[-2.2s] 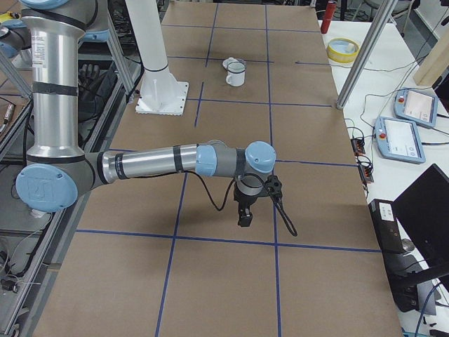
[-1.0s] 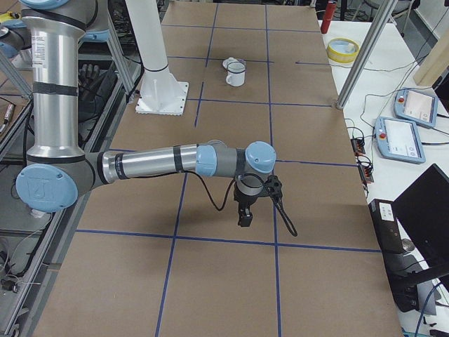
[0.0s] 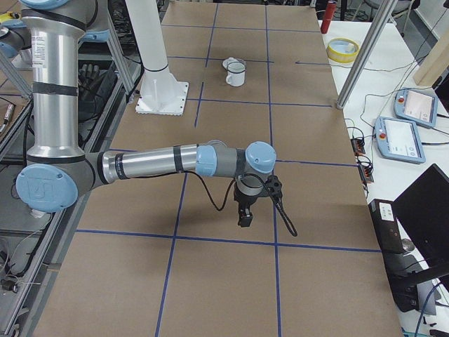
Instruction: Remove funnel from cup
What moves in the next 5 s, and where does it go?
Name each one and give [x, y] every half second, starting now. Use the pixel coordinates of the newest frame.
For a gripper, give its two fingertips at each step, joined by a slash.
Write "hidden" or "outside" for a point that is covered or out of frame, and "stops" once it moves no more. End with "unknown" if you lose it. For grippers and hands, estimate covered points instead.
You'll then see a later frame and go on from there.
clear funnel: [236, 68] [236, 68] [236, 68] [236, 68] [236, 67] [236, 66] [245, 60] [262, 50] [281, 61] [289, 71] [293, 76]
left gripper: outside outside outside [239, 70]/[239, 67] [238, 69]/[238, 67] [237, 68]/[237, 67] [247, 61]/[247, 59] [268, 47]/[268, 45] [288, 57]/[288, 55] [296, 65]/[296, 63] [297, 68]/[300, 67]

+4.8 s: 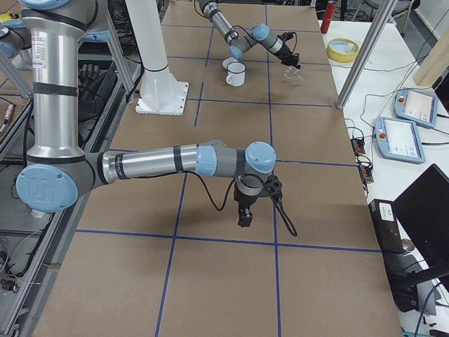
left gripper: [299, 69]/[299, 67] [293, 68]/[302, 65] [283, 58]/[291, 56] [270, 44]/[272, 41] [258, 44]/[258, 42] [245, 51]/[245, 48] [233, 57]/[233, 55] [231, 59]/[231, 56] [229, 61]/[229, 58] stops

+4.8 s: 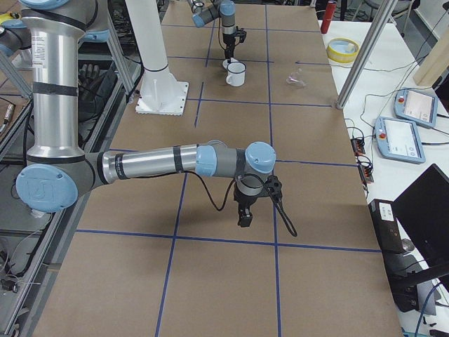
white lid with knob: [231, 63] [231, 63] [231, 63] [235, 57] [239, 51] [239, 52] [237, 58] [236, 63] stops
left gripper: [229, 63]/[229, 60] [230, 62]/[230, 59] [231, 61]/[231, 58] [235, 54]/[235, 52] [239, 47]/[239, 45] [239, 49]/[239, 47] [237, 56]/[237, 53] [236, 61]/[236, 59] stops

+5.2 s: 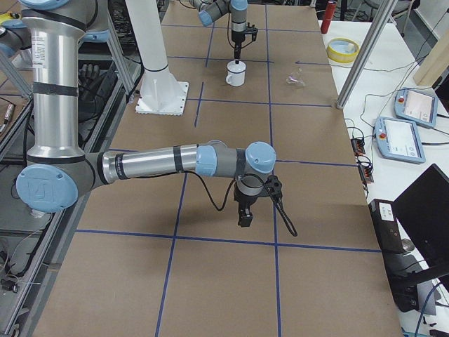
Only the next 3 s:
left gripper: [237, 64]/[237, 61] [245, 44]/[245, 42] [252, 25]/[252, 23] [258, 11]/[258, 8] outside outside outside

